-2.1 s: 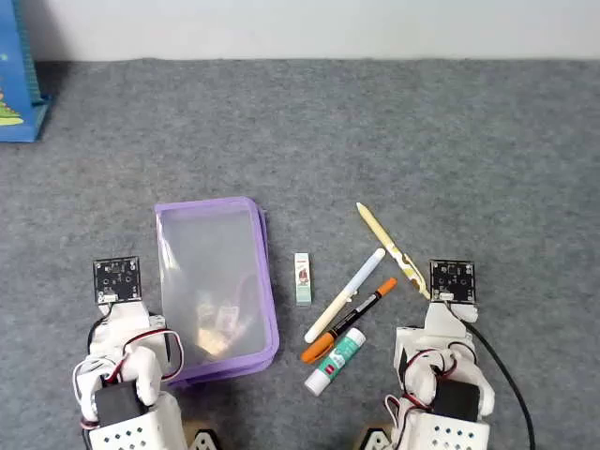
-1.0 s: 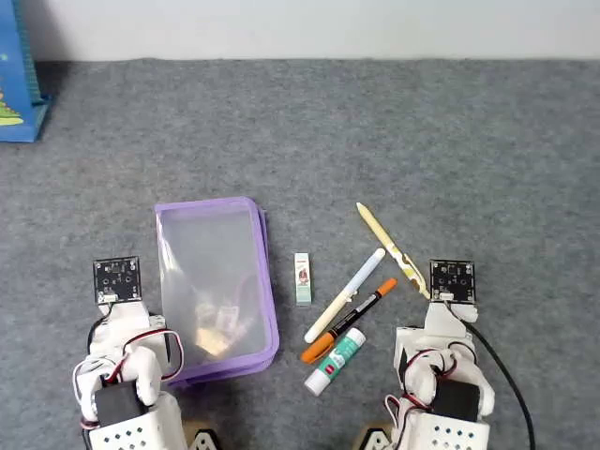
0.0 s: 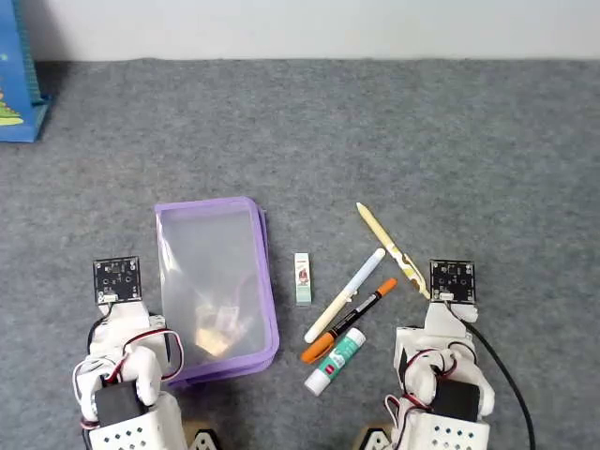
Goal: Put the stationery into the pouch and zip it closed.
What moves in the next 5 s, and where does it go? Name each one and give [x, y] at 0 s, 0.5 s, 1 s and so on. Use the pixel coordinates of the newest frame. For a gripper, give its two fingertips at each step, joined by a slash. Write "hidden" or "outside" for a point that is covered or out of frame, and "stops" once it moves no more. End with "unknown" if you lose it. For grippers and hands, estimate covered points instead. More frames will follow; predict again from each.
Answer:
purple mesh zipper pouch: [217, 289] [217, 289] [217, 289] [217, 289] [217, 289] [212, 286] [209, 286] [208, 280] [208, 272] [209, 261] [211, 262]
left gripper: [138, 312]/[147, 312] [105, 316]/[114, 313] [98, 320]/[108, 317] [98, 320]/[108, 317] [98, 320]/[108, 317] [98, 320]/[108, 317] [98, 320]/[108, 317] [98, 320]/[108, 317] [98, 320]/[108, 317] [100, 320]/[110, 318] [121, 317]/[130, 318]
right gripper: [427, 330]/[436, 330] [427, 330]/[437, 330] [380, 314]/[413, 312] [312, 332]/[351, 310] [290, 340]/[323, 309] [255, 329]/[284, 306] [229, 340]/[261, 319] [234, 334]/[248, 323] [253, 311]/[264, 303] [291, 266]/[311, 258] [325, 250]/[351, 242]

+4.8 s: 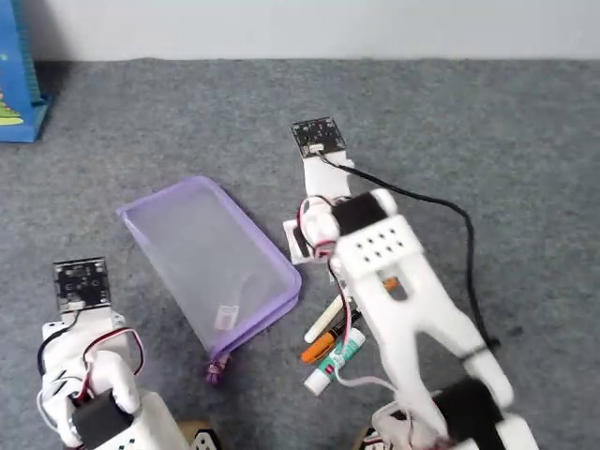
purple mesh zipper pouch: [211, 262] [211, 262] [211, 262] [211, 262] [216, 260] [242, 247] [244, 243] stops
left gripper: [103, 320]/[112, 319] [147, 314]/[157, 317] [171, 316]/[182, 322] [168, 308]/[186, 318] [169, 289]/[191, 302] [191, 265]/[210, 277] [133, 248]/[153, 251] [94, 240]/[114, 237] [86, 244]/[107, 240] stops
right gripper: [307, 248]/[334, 239] [352, 253]/[378, 247] [364, 251]/[390, 247] [364, 251]/[390, 247] [364, 252]/[390, 247] [364, 253]/[390, 248] [321, 289]/[345, 277] [280, 321]/[303, 304] [249, 344]/[271, 326] [242, 351]/[262, 331] [237, 352]/[256, 331]

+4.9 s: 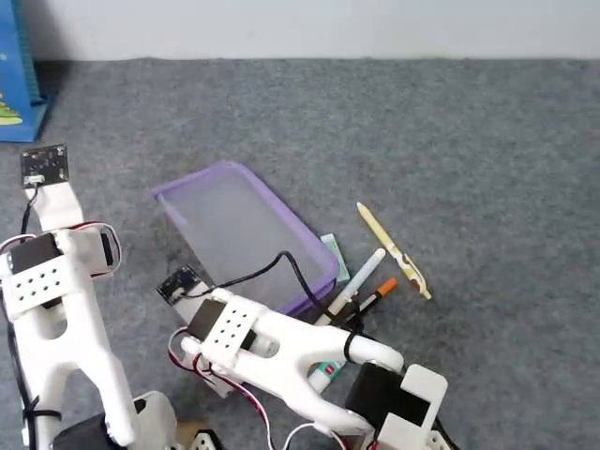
purple mesh zipper pouch: [245, 241] [243, 243] [242, 245] [243, 240] [259, 207] [268, 202] [267, 213] [255, 228] [246, 229] [246, 226] [257, 230]
left gripper: [88, 247]/[109, 243] [88, 247]/[109, 243] [88, 247]/[109, 243] [88, 247]/[109, 243] [93, 244]/[114, 242] [123, 245]/[154, 243] [152, 247]/[197, 245] [164, 255]/[222, 256] [169, 272]/[231, 275] [175, 272]/[234, 275] [176, 266]/[214, 267]
right gripper: [235, 352]/[255, 331] [242, 349]/[258, 331] [247, 345]/[257, 335] [254, 334]/[263, 327] [287, 282]/[297, 275] [304, 267]/[313, 260] [299, 271]/[309, 263] [278, 280]/[287, 272] [266, 281]/[276, 273] [269, 279]/[278, 271] [270, 290]/[279, 282]

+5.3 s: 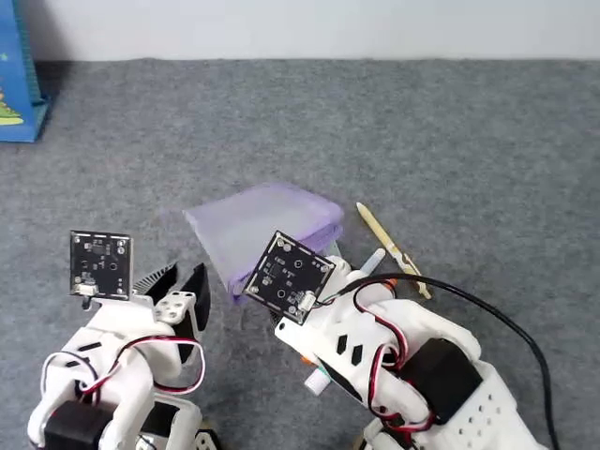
left gripper: [176, 262]/[202, 263] [188, 275]/[240, 285] [192, 275]/[243, 285] [196, 272]/[227, 277] [198, 270]/[206, 272] [193, 263]/[201, 263] [195, 256]/[203, 257] [193, 251]/[201, 252] [182, 248]/[189, 248] stops
right gripper: [270, 296]/[279, 288] [270, 296]/[279, 288] [270, 297]/[279, 289] [265, 303]/[278, 291] [266, 306]/[285, 287] [320, 278]/[350, 248] [301, 281]/[337, 250] [268, 305]/[300, 270] [220, 308]/[255, 273] [203, 294]/[236, 270] [217, 286]/[240, 269]

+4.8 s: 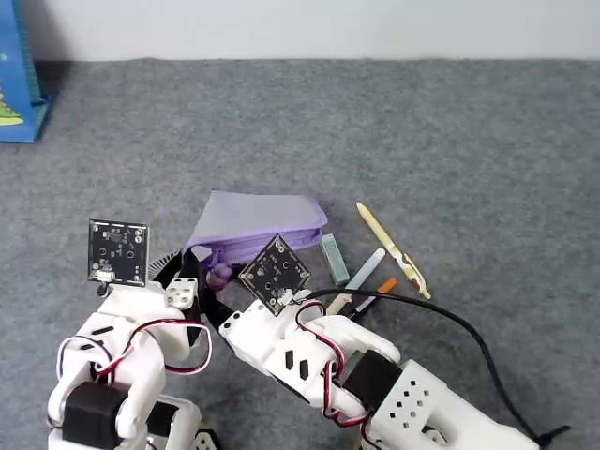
purple mesh zipper pouch: [256, 229] [262, 232] [262, 230] [263, 228] [263, 228] [272, 236] [267, 240] [259, 249] [257, 258] stops
left gripper: [182, 250]/[189, 249] [183, 250]/[191, 250] [184, 252]/[192, 252] [186, 253]/[194, 254] [185, 252]/[193, 252] [189, 255]/[227, 264] [193, 264]/[218, 273] [190, 262]/[203, 272] [186, 260]/[198, 271] stops
right gripper: [203, 285]/[229, 268] [243, 289]/[262, 271] [289, 274]/[307, 260] [334, 260]/[352, 249] [349, 258]/[367, 247] [340, 264]/[358, 252] [336, 267]/[354, 254] [370, 266]/[403, 254] [387, 254]/[428, 242] [377, 234]/[408, 223] [368, 226]/[391, 215]

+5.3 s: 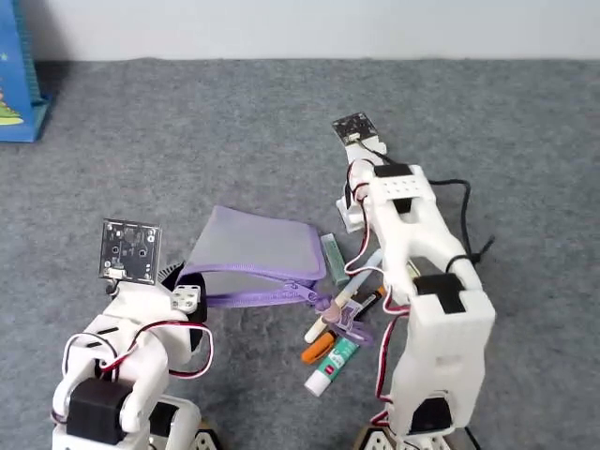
purple mesh zipper pouch: [257, 260] [257, 260] [256, 259] [252, 242] [251, 239] [252, 239] [253, 241] [253, 241] [249, 239] [245, 238] [242, 236]
yellow pen: [394, 250] [387, 255] [412, 246] [427, 266] [387, 232] [337, 196] [299, 203] [269, 196] [253, 213] [236, 230] [223, 244]
left gripper: [185, 262]/[197, 272] [185, 262]/[197, 272] [184, 260]/[196, 269] [183, 238]/[195, 242] [183, 234]/[195, 236] [184, 235]/[196, 237] [188, 239]/[200, 241] [188, 239]/[200, 241] [183, 238]/[194, 240] [177, 238]/[189, 239] [172, 237]/[185, 238]
right gripper: [363, 227]/[383, 215] [367, 222]/[377, 217] [395, 204]/[407, 199] [418, 196]/[439, 196] [390, 169]/[413, 168] [351, 149]/[375, 144] [314, 169]/[340, 158] [274, 158]/[295, 149] [304, 190]/[334, 180] [334, 221]/[372, 211] [358, 247]/[403, 235]

